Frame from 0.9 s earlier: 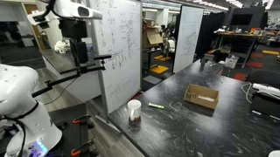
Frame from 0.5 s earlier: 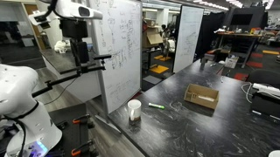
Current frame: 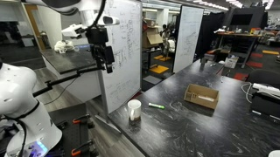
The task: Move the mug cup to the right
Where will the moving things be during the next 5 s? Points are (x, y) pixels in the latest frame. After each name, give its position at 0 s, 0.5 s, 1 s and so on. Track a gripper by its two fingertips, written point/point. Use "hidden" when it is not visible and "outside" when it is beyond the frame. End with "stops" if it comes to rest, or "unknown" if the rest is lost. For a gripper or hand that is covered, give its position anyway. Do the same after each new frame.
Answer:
white mug: (134, 110) (134, 110) (134, 110) (134, 110) (134, 110) (134, 110) (133, 111) (141, 115) (153, 115) (156, 119) (157, 120)
gripper: (110, 72)/(100, 68) (132, 83)/(121, 79) (137, 93)/(127, 89) (143, 102)/(132, 97) (142, 107)/(131, 102) (140, 112)/(133, 108) (139, 111)/(138, 110) (147, 115)/(145, 114) (161, 116)/(160, 115) (164, 120)/(163, 119) (164, 120)/(163, 120)

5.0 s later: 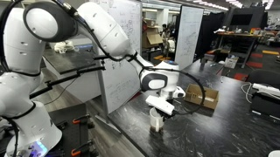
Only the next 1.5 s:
gripper: (164, 120)/(163, 120) (168, 121)/(161, 118) (171, 116)/(158, 109) (154, 99)/(141, 93)

